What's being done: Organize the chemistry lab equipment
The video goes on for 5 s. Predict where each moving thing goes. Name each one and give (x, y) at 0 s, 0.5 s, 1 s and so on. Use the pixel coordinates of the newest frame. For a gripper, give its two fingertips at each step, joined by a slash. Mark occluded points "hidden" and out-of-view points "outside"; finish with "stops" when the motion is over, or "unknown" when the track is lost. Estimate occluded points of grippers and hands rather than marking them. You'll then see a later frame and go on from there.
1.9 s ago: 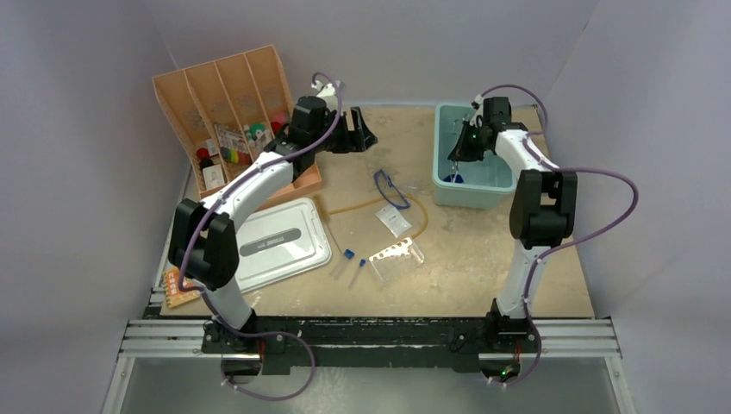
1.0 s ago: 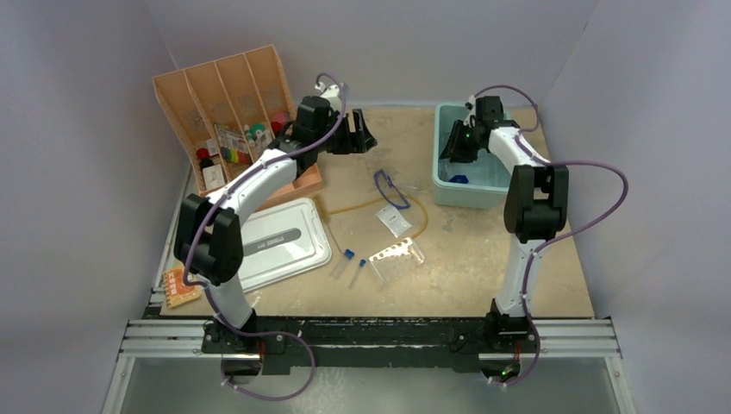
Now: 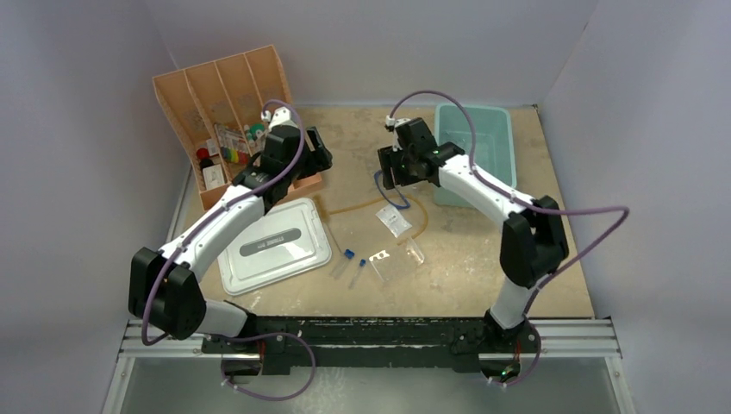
blue safety glasses: (392, 189) (392, 189) (391, 190) (383, 185) (385, 149) (441, 133) (463, 147) (452, 164) (448, 163) stops
robot's left gripper: (307, 163)/(330, 155) (306, 167)/(329, 158) (306, 167)/(329, 158) (303, 174)/(326, 165) (298, 172)/(321, 162) (298, 171)/(321, 162) (300, 174)/(323, 164) (301, 177)/(324, 167) (301, 178)/(324, 169) (301, 177)/(324, 168) (298, 175)/(320, 164)
robot's right gripper: (386, 183)/(405, 178) (387, 183)/(395, 180) (389, 185)/(390, 185) (382, 186)/(382, 186) (381, 145)/(381, 145) (457, 119)/(457, 119) (458, 146)/(458, 146) (448, 160)/(448, 160) (441, 156)/(450, 161) (444, 127)/(457, 131) (373, 173)/(387, 167)

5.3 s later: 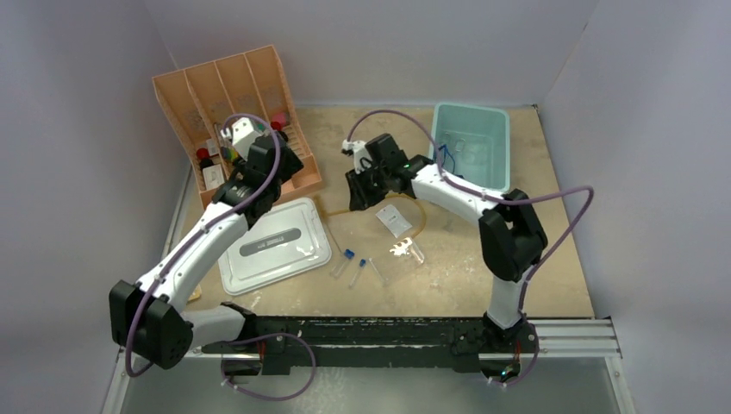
test tube brush: (329, 224) (329, 224) (329, 224) (329, 224) (336, 200) (411, 140) (457, 122) (448, 141) (452, 151) (455, 157) (455, 157)
robot's left gripper: (270, 170)/(292, 155) (259, 165)/(282, 151) (258, 166)/(282, 152) (258, 167)/(282, 154) (259, 167)/(283, 154) (270, 155)/(293, 142) (278, 155)/(301, 143) stops
robot's right gripper: (350, 208)/(356, 204) (330, 227)/(334, 224) (327, 232)/(331, 229) (328, 229)/(329, 228) (337, 224)/(337, 224) (397, 138)/(397, 138) (450, 142)/(450, 142) (438, 154)/(439, 155) (443, 141)/(449, 143) (399, 142)/(416, 138) (381, 198)/(399, 189)

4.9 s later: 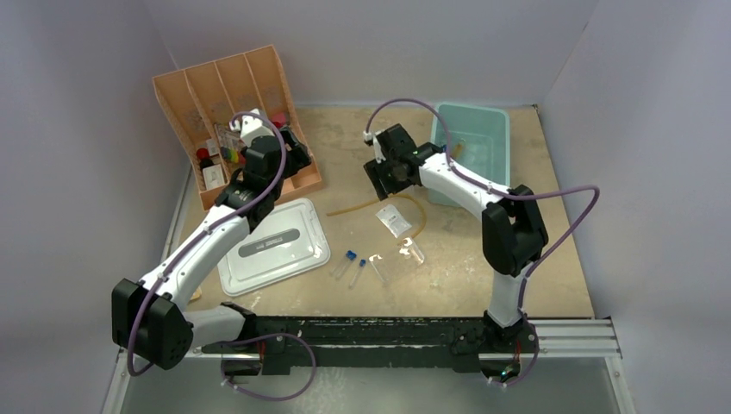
small white packet: (393, 220) (393, 220) (391, 221) (388, 217) (397, 171) (457, 141) (459, 147) (455, 144) (452, 139) stops
robot's left gripper: (280, 158)/(303, 146) (280, 159)/(303, 148) (277, 162)/(300, 150) (276, 167)/(299, 155) (276, 166)/(299, 154) (281, 167)/(303, 156) (286, 170)/(308, 159) (288, 169)/(310, 158) (289, 169)/(312, 158) (285, 168)/(308, 157) (282, 170)/(305, 159)
robot's right gripper: (380, 195)/(398, 186) (382, 216)/(401, 206) (385, 220)/(396, 215) (385, 213)/(385, 213) (386, 171)/(386, 171) (467, 136)/(467, 136) (461, 149)/(461, 149) (455, 128)/(455, 128) (452, 119)/(462, 120) (396, 135)/(412, 128) (392, 181)/(400, 175)

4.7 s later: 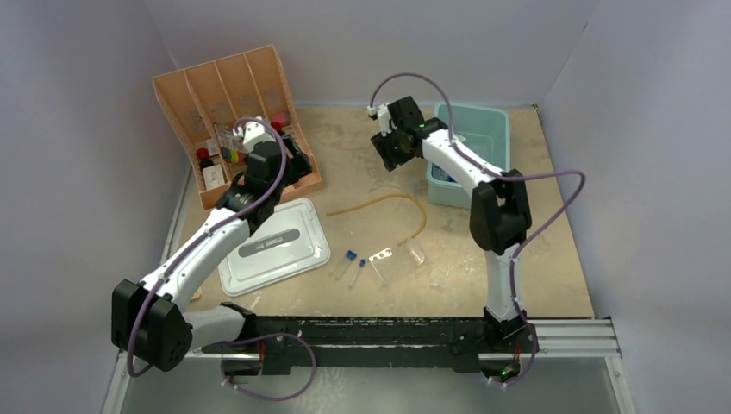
clear plastic pipette: (402, 185) (402, 185) (402, 185) (403, 188) (403, 130) (442, 137) (435, 127) (435, 117) stops
robot's left gripper: (283, 168)/(306, 156) (282, 170)/(305, 159) (282, 170)/(305, 159) (282, 170)/(305, 159) (283, 171)/(305, 160) (337, 156)/(356, 149) (405, 144)/(409, 125) (423, 133)/(419, 120) (425, 135)/(419, 117) (424, 126)/(423, 122) (419, 123)/(419, 122)
robot's right gripper: (388, 166)/(401, 157) (391, 181)/(398, 175) (391, 187)/(397, 180) (393, 182)/(393, 182) (392, 112)/(392, 112) (447, 123)/(447, 123) (445, 108)/(445, 108) (441, 97)/(441, 97) (441, 97)/(441, 97) (437, 94)/(437, 94) (430, 107)/(433, 108)

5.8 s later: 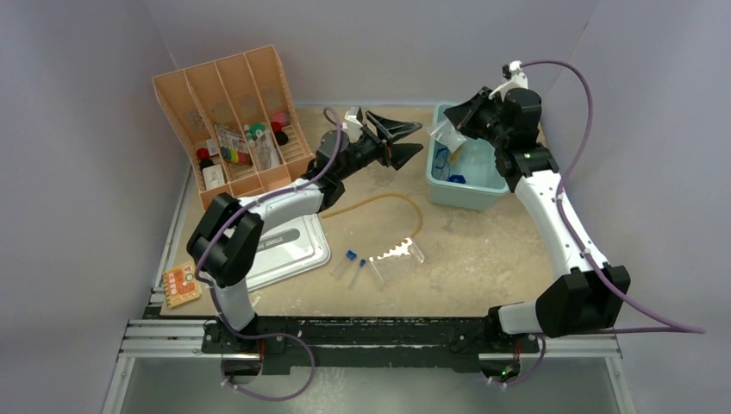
clear plastic pipette: (441, 125) (473, 172) (473, 176) (473, 177) (473, 177) (473, 177) hidden hidden hidden (473, 177) (473, 177)
yellow rubber tubing: (386, 209) (386, 209) (386, 209) (386, 209) (386, 209) (386, 209) (385, 208) (384, 197) (387, 154) (426, 138) (467, 146)
robot's left gripper: (420, 144)/(419, 126) (364, 155)/(377, 139) (329, 154)/(349, 142) (302, 158)/(330, 144) (270, 162)/(298, 145) (275, 170)/(302, 155) (278, 171)/(304, 156) (278, 171)/(304, 156) (277, 170)/(303, 154) (279, 166)/(305, 150) (284, 167)/(309, 152)
robot's right gripper: (450, 111)/(450, 111) (479, 160)/(479, 160) (479, 173)/(485, 174) (455, 132)/(475, 131) (381, 182)/(398, 172) (388, 200)/(400, 192) (390, 198)/(396, 193) (396, 191)/(396, 191) (398, 129)/(398, 129) (477, 86)/(477, 86) (492, 137)/(492, 137)

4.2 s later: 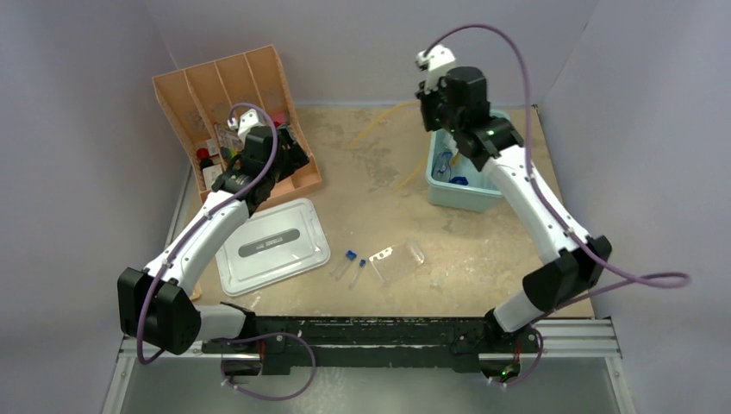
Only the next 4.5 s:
yellow rubber tubing: (403, 134) (444, 142) (471, 150) (475, 157) stops
robot's left gripper: (278, 168)/(304, 152) (281, 166)/(307, 151) (284, 167)/(309, 152) (284, 167)/(309, 152) (284, 167)/(309, 152) (286, 168)/(311, 153) (290, 170)/(315, 156) (277, 190)/(302, 180) (275, 216)/(298, 205) (308, 234)/(326, 229)
robot's right gripper: (424, 106)/(424, 106) (491, 104)/(491, 104) (499, 150)/(499, 150) (509, 160)/(509, 160) (513, 160)/(513, 160) (490, 153)/(495, 154) (474, 142)/(491, 144) (401, 146)/(421, 144) (351, 223)/(368, 216) (384, 241)/(405, 237)

